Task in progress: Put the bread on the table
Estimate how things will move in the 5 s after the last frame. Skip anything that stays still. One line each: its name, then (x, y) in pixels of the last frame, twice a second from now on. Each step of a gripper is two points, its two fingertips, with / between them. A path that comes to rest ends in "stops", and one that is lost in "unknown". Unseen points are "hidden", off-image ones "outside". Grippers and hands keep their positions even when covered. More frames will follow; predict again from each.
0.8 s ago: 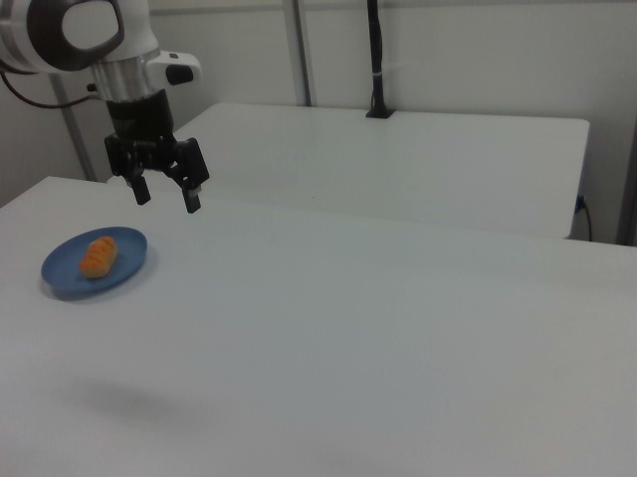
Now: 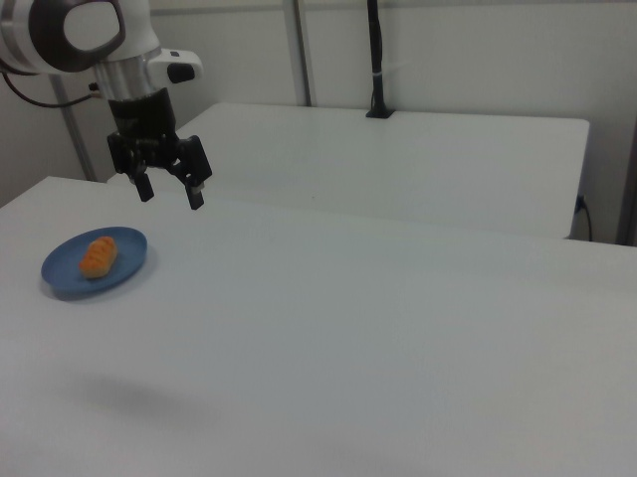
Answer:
small bread loaf: (99, 257) (99, 257) (99, 257) (99, 257) (99, 257) (98, 255) (98, 248) (110, 244) (170, 244) (231, 244) (247, 251)
gripper: (198, 208)/(153, 201) (160, 183)/(114, 175) (111, 188)/(70, 181) (107, 216)/(67, 212) (109, 248)/(70, 250) (114, 258)/(82, 259) (104, 260)/(92, 260) (100, 243)/(94, 243) (181, 228)/(176, 227) (240, 244)/(234, 243) (259, 269)/(250, 266)

